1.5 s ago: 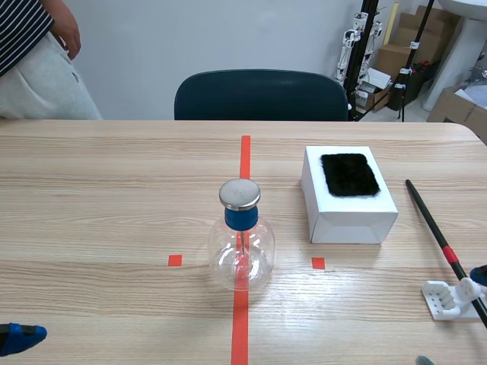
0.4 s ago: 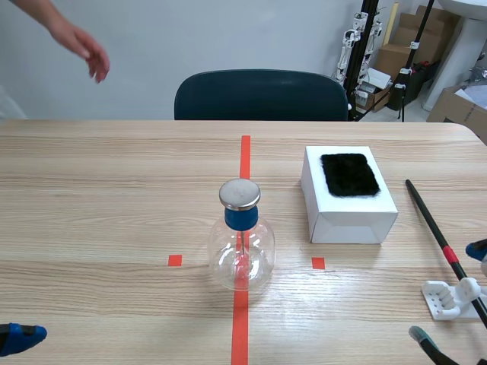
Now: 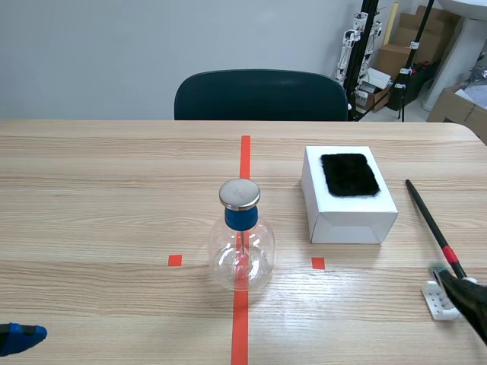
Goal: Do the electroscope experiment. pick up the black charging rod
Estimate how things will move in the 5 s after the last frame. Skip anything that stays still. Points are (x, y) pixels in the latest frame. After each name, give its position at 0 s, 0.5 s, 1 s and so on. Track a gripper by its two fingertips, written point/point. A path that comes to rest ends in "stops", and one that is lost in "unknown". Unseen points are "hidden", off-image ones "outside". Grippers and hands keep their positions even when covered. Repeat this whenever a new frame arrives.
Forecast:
robot's left gripper: (45, 343)/outside (45, 343)/outside (45, 343)/outside (45, 343)/outside (45, 343)/outside (45, 342)/outside (49, 274)/(111, 339) (15, 241)/(80, 288) outside/(46, 266) (1, 227)/(49, 260) (12, 234)/(48, 282)
robot's right gripper: (439, 276)/outside (435, 231)/outside (434, 224)/outside (441, 238)/outside (440, 246)/outside (421, 252)/outside (416, 251)/(481, 251) (414, 256)/(478, 256) (415, 262)/(481, 265) (416, 254)/(482, 257) (417, 255)/(480, 258)

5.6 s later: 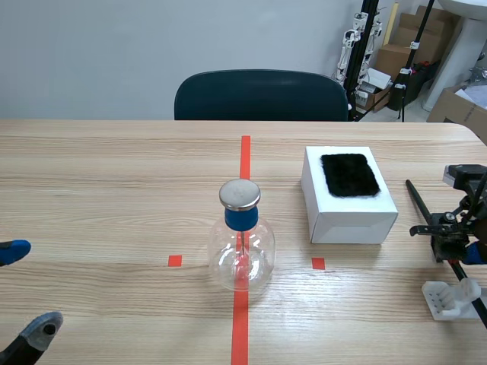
black rod with red band: (449, 254) (449, 254) (455, 211) (464, 139) (460, 91) (403, 135) (336, 222) (316, 222) (294, 204) (288, 202) (290, 201)
robot's left gripper: (26, 252)/(52, 313) (36, 259)/(59, 326) (43, 259)/(72, 320) (44, 256)/(73, 317) (51, 261)/(77, 325) (51, 261)/(77, 325) (51, 261)/(78, 326) (50, 266)/(78, 333) (50, 266)/(78, 333) (44, 267)/(74, 333) (44, 267)/(74, 333)
robot's right gripper: (437, 256)/(461, 257) (445, 256)/(453, 257) (447, 257)/(455, 257) (472, 236)/(481, 236) outside outside (426, 259)/(433, 247) (403, 260)/(410, 248) (397, 227)/(405, 213) stops

